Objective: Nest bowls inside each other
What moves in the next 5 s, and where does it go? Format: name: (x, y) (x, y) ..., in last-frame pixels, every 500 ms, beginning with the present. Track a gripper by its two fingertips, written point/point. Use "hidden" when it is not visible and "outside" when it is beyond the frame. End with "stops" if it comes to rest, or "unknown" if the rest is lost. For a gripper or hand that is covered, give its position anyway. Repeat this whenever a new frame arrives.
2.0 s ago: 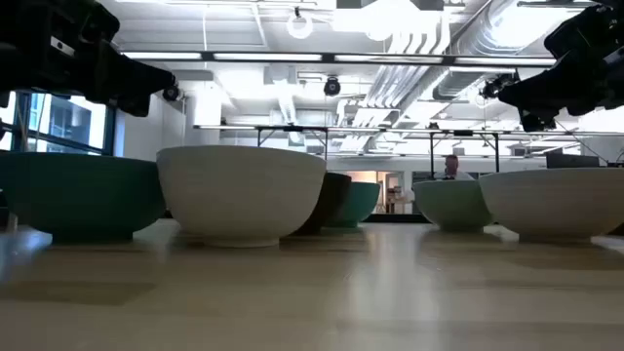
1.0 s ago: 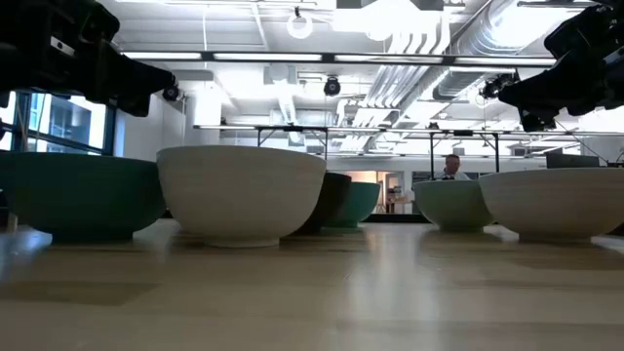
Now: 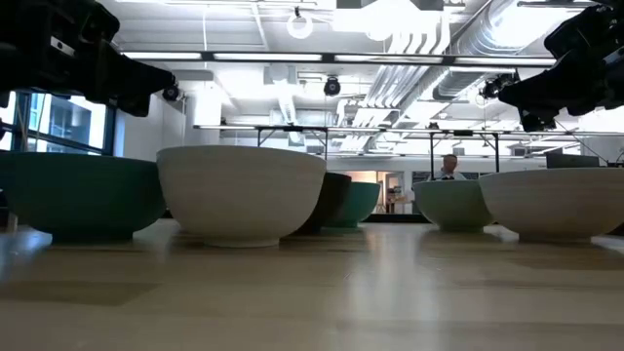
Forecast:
robot's left gripper: (180, 69)/(179, 68) (181, 67)/(180, 66) (181, 67)/(180, 66) (181, 67)/(180, 66) (182, 69)/(182, 67) (184, 59)/(184, 58) (184, 44)/(183, 43) (182, 24)/(181, 22) stops
robot's right gripper: (500, 95)/(498, 96) (500, 95)/(498, 96) (500, 95)/(498, 96) (500, 95)/(498, 96) (492, 84)/(490, 86) (485, 82)/(484, 84) (493, 60)/(491, 62) (501, 11)/(499, 14) outside (491, 14)/(492, 16) outside

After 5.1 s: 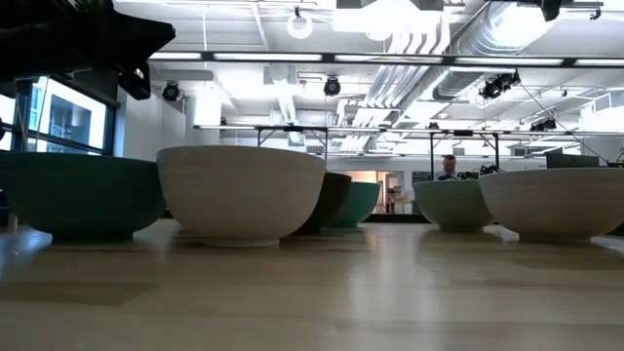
robot's left gripper: (180, 22)/(179, 21) (180, 22)/(179, 21) (183, 26)/(182, 25) (185, 33)/(184, 32) stops
robot's right gripper: outside (487, 12)/(488, 15) (501, 43)/(504, 46) (516, 67)/(524, 72) (526, 92)/(529, 96) (515, 98)/(513, 99) (518, 97)/(512, 100) (489, 82)/(487, 85) (487, 65)/(483, 77) (481, 67)/(484, 80) (498, 86)/(507, 98)

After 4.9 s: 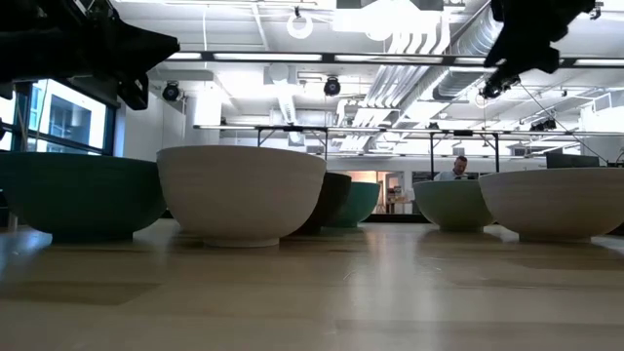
light green bowl: (459, 205) (459, 205) (459, 205) (459, 205) (459, 205) (458, 205) (458, 205) (456, 205) (455, 205) (454, 202) (443, 187)
robot's left gripper: (185, 36)/(184, 34) (185, 36)/(184, 34) (185, 37)/(184, 35) (184, 40)/(183, 39) (184, 40)/(183, 39) (184, 41)/(183, 39) (184, 41)/(183, 39) (184, 41)/(183, 40) (184, 47)/(183, 45) stops
robot's right gripper: (484, 70)/(490, 84) (506, 103)/(525, 111) (484, 99)/(501, 108) (477, 97)/(493, 107) (495, 139)/(516, 143) (484, 174)/(504, 175) (486, 186)/(496, 186) (488, 186)/(491, 186) (487, 186)/(492, 186) (491, 190)/(492, 190) (486, 185)/(486, 185)

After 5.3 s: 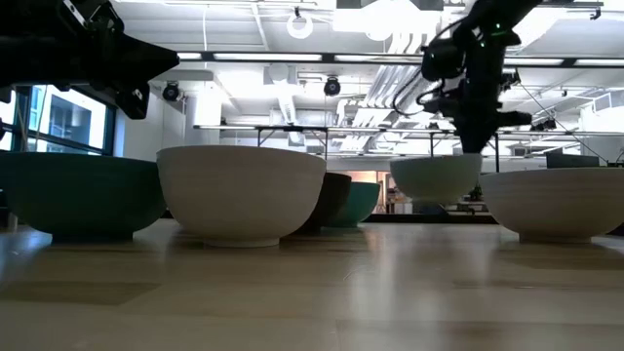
light green bowl: (436, 178) (406, 146) (376, 123) (340, 116) (306, 130) (301, 162) (300, 172) (301, 176) (302, 179) stops
robot's left gripper: (185, 49)/(184, 48) (188, 55)/(187, 53) (191, 71)/(191, 70) (191, 73)/(191, 72) (191, 72)/(191, 70) (190, 76)/(190, 75) (190, 76)/(190, 74) (190, 76)/(190, 74) (190, 75)/(190, 74) (190, 75)/(189, 74) (190, 96)/(190, 95)
robot's right gripper: (467, 161)/(467, 161) (438, 134)/(438, 134) (415, 122)/(415, 122) (377, 114)/(377, 114) (345, 126)/(345, 126) (343, 150)/(343, 150) (340, 156)/(340, 156) (342, 157)/(342, 157) (342, 174)/(342, 174) (340, 158)/(348, 160) (335, 90)/(345, 96)

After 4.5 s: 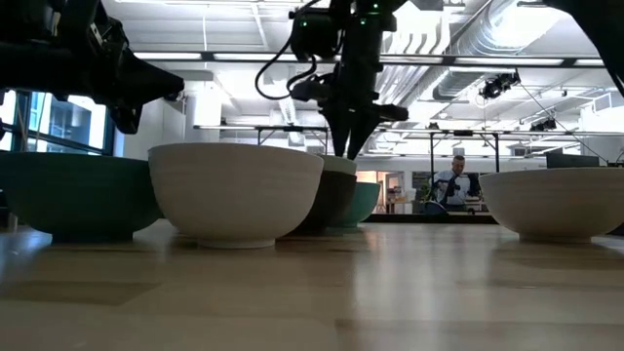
dark gray bowl: hidden hidden hidden hidden hidden hidden hidden hidden hidden (254, 118) (275, 115)
robot's left gripper: (190, 75)/(189, 74) (190, 96)/(190, 95) (175, 104)/(177, 102) (177, 129)/(180, 128) (184, 137)/(188, 134) (203, 152)/(205, 150) (199, 176)/(201, 175) (200, 179)/(200, 178) (216, 156)/(216, 156) (241, 107)/(241, 107) (268, 127)/(268, 127)
robot's right gripper: (340, 158)/(348, 160) (335, 90)/(345, 96) (361, 12)/(367, 21) outside outside outside outside outside stops

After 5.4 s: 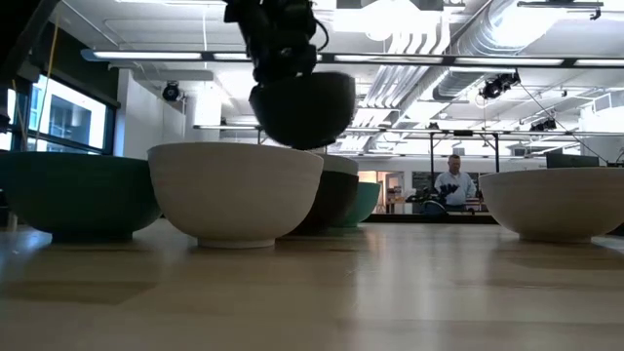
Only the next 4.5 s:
dark gray bowl: (303, 110) (309, 101) (312, 132) (306, 158) (307, 166) stops
robot's left gripper: (295, 108)/(295, 108) (300, 102)/(300, 102) (303, 133)/(303, 133) (297, 143)/(297, 143) (298, 153)/(298, 153) (299, 150)/(300, 148) (301, 135)/(305, 134) (293, 155)/(301, 150) (310, 168)/(319, 164) (303, 173)/(312, 170)

